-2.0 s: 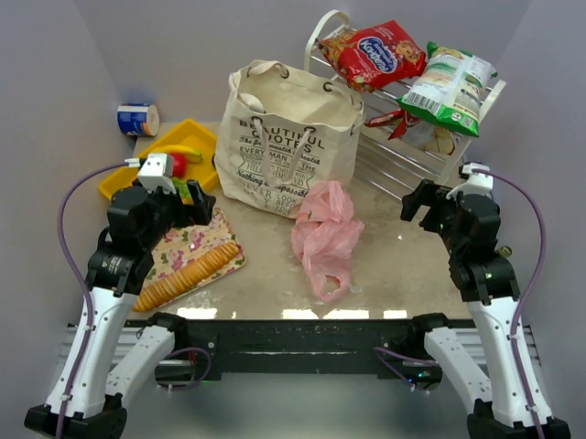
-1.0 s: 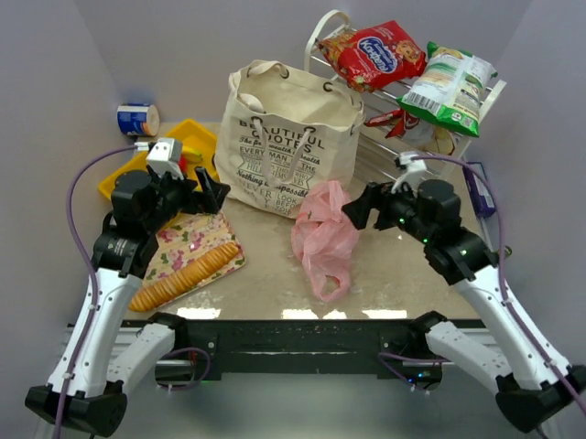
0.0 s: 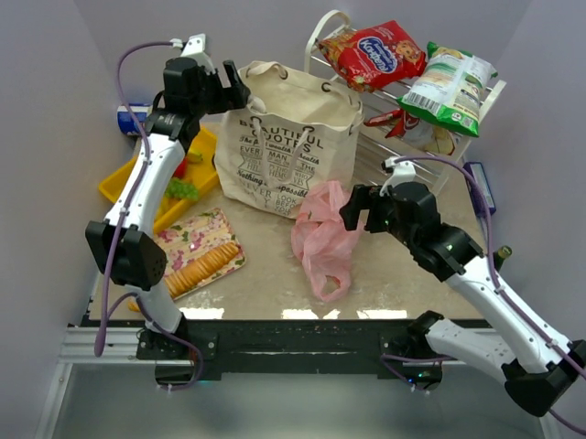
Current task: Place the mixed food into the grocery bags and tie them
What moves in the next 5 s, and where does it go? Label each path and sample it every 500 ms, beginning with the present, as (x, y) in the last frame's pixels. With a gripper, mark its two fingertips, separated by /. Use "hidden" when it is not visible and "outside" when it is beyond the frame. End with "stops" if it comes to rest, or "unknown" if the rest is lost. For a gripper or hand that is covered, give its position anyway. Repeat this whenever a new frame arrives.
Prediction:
cream canvas tote bag: (287, 139) (284, 147) (281, 151) stops
red cookie packet: (373, 56) (373, 56) (373, 56) (373, 56) (373, 56) (373, 56) (374, 55) (375, 56) (370, 56) (358, 99) (353, 195)
pink plastic bag: (326, 239) (327, 239) (327, 240) (327, 241) (327, 241) (327, 241) (327, 241) (327, 241) (327, 241) (319, 247) (303, 262)
robot's left gripper: (219, 94)/(248, 90) (233, 113)/(233, 113) (223, 139)/(223, 139) (219, 143)/(219, 143) (220, 146)/(220, 146) (219, 146)/(219, 146) (218, 146)/(218, 146) (218, 145)/(218, 145) (224, 144)/(224, 144) (224, 145)/(224, 145) (226, 149)/(226, 149)
robot's right gripper: (341, 210)/(373, 207) (351, 190)/(385, 184) (331, 114)/(372, 104) (332, 83)/(370, 67) (332, 79)/(366, 62) (344, 71)/(377, 55) (350, 71)/(375, 57) (360, 64)/(377, 56) (362, 51)/(376, 45) (406, 28)/(407, 28) (372, 47)/(373, 47)

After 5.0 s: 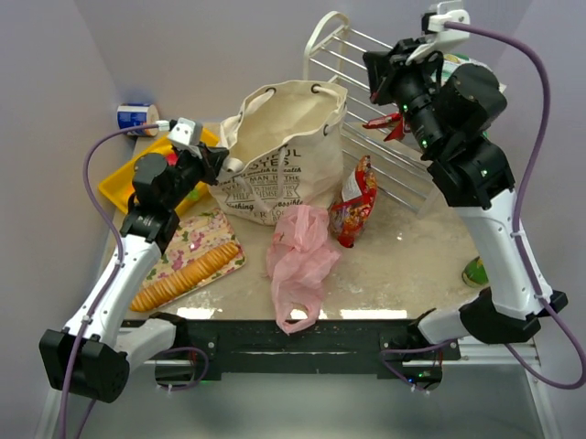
cream canvas tote bag: (280, 153) (280, 153) (280, 153) (280, 153) (280, 153) (280, 154) (283, 160) (285, 167) (287, 171) (288, 175) (291, 182)
red cookie packet: (353, 203) (353, 203) (353, 203) (353, 205) (359, 205) (360, 144) (333, 111) (310, 102) (313, 136) (306, 157) (300, 173)
pink plastic bag: (301, 263) (303, 264) (304, 264) (304, 264) (304, 264) (304, 264) (306, 267) (308, 269) (309, 271) (310, 274) (311, 277)
robot's right gripper: (368, 51)/(368, 51) (348, 120)/(359, 118) (356, 182)/(390, 185) (360, 205)/(368, 206) (367, 210)/(367, 210) (372, 146)/(372, 146) (324, 71)/(324, 71) (319, 111)/(319, 111) (316, 142)/(317, 142) (313, 159)/(314, 159) (301, 196)/(301, 196)

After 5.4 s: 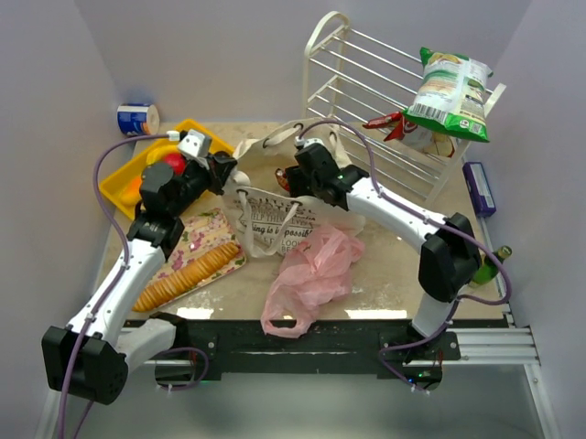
green and white chip bag: (452, 94) (452, 94) (452, 94) (452, 94) (452, 94) (452, 94) (455, 92) (439, 89) (397, 88) (350, 129) (317, 166)
pink plastic bag: (311, 279) (313, 286) (313, 289) stops
robot's left gripper: (234, 159)/(234, 159) (238, 146)/(238, 146) (231, 148)/(231, 148) (225, 148)/(225, 148) (226, 149)/(226, 149) (226, 148)/(226, 148) (226, 149)/(226, 149) (227, 149)/(227, 149) (228, 149)/(228, 149) (230, 150)/(230, 150) (237, 155)/(237, 155)
robot's right gripper: (296, 199)/(319, 193) (314, 152)/(351, 141) (391, 109)/(441, 99) (383, 127)/(423, 109) (383, 113)/(427, 93) (401, 114)/(439, 95) (419, 108)/(443, 98) (436, 97)/(436, 97) (395, 83)/(396, 83) (371, 119)/(372, 119) (334, 164)/(335, 164)

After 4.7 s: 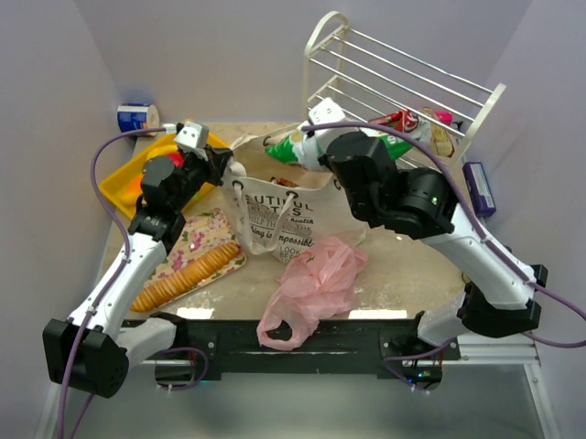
green and white chip bag: (335, 149) (307, 174) (292, 176) (290, 188) (290, 195) (291, 199) stops
red and white chip bag: (415, 132) (415, 132) (415, 132) (415, 132) (415, 132) (415, 132) (415, 132) (414, 132) (411, 133) (398, 115) (354, 121)
robot's left gripper: (230, 150)/(230, 150) (239, 157)/(239, 157) (241, 157)/(241, 157) (237, 157)/(237, 157) stops
robot's right gripper: (356, 145)/(357, 144) (326, 166)/(327, 166) (307, 166)/(307, 166) (304, 218)/(304, 218) (299, 221)/(322, 206) (338, 154)/(377, 150) (379, 133)/(415, 145) (393, 123)/(418, 136) (395, 128)/(395, 128) (405, 85)/(406, 85) (384, 64)/(384, 64)

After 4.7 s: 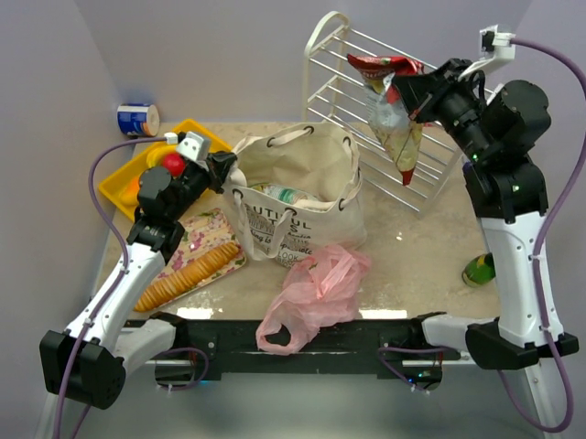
cream canvas tote bag: (295, 192) (295, 192) (295, 192) (295, 192) (296, 193) (297, 193) (296, 193) (294, 192) (297, 172) (300, 151) (297, 149)
green and white chip bag: (291, 200) (291, 200) (291, 200) (291, 200) (290, 201) (289, 201) (289, 201) hidden hidden hidden (288, 157)
red and white chip bag: (394, 112) (317, 129) (280, 151) (296, 171) (296, 177) (295, 182) (296, 182) (296, 180) (306, 160) (316, 139) (316, 137)
robot's left gripper: (234, 154)/(234, 154) (235, 155)/(235, 155) (236, 155)/(236, 155) (236, 155)/(236, 155) (237, 155)/(237, 155) (238, 156)/(238, 156) (239, 156)/(239, 156) (238, 155)/(238, 155) (231, 94)/(231, 94) (238, 99)/(238, 99) (223, 91)/(255, 96)
robot's right gripper: (396, 76)/(397, 76) (337, 67)/(338, 67) (281, 131)/(281, 131) (315, 164)/(315, 164) (284, 191)/(284, 191) (279, 191)/(307, 183) (343, 161)/(379, 162) (345, 182)/(346, 183) (337, 136)/(340, 136) (337, 139)/(340, 138) (332, 142)/(367, 137)

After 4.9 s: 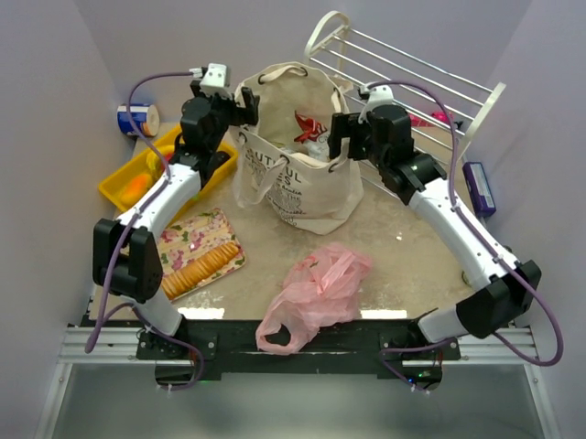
pink plastic bag: (315, 294) (315, 294) (315, 294) (317, 293) (320, 292) (320, 270) (328, 260) (335, 256) (342, 263) (343, 264) (330, 248)
robot's left gripper: (225, 91)/(257, 96) (181, 99)/(219, 104) (226, 217)/(250, 227) (268, 264)/(285, 274) (286, 291)/(293, 299) (299, 286)/(299, 286) (297, 285)/(297, 285) (305, 273)/(305, 273) (320, 278)/(320, 278) (333, 287)/(333, 287) (304, 246)/(326, 264)
robot's right gripper: (330, 140)/(365, 135) (353, 166)/(388, 155) (337, 249)/(362, 240) (336, 261)/(354, 256) (341, 253)/(344, 253) (345, 216)/(345, 216) (325, 193)/(343, 200) (348, 206)/(376, 211) (344, 242)/(368, 244) (336, 261)/(356, 264) (335, 228)/(335, 228)

